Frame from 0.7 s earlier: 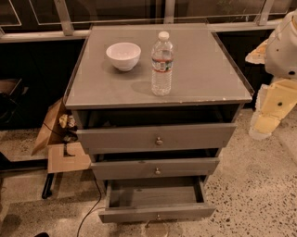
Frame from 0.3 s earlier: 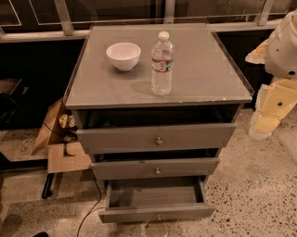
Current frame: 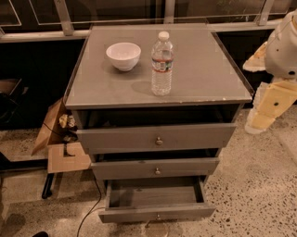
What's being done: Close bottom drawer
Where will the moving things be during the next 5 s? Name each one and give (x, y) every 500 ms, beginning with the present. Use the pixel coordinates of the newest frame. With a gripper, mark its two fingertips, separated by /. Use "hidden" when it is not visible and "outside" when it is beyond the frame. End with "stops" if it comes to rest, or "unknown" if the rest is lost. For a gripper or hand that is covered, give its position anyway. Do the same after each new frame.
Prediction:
robot gripper with yellow fingers: (244, 67)/(252, 131) (229, 114)/(231, 137) (204, 156)/(203, 163) (189, 175)/(189, 179) (187, 186)/(187, 190) (193, 198)/(193, 201) (200, 216)/(200, 219) (197, 220)/(197, 224) (194, 221)/(194, 225) (192, 221)/(193, 225) (189, 220)/(190, 223)

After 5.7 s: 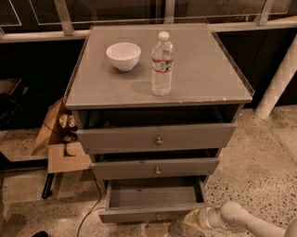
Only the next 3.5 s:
grey wooden drawer: (156, 199) (156, 199) (156, 197) (156, 194) (155, 189) (155, 184) (155, 178) (155, 178)
robot gripper with yellow fingers: (185, 218)/(185, 221) (183, 214)/(183, 217) (183, 211)/(183, 214) (182, 206)/(181, 209) (180, 201)/(179, 204) (178, 195)/(178, 198) (177, 188)/(177, 191) (175, 188)/(175, 191)

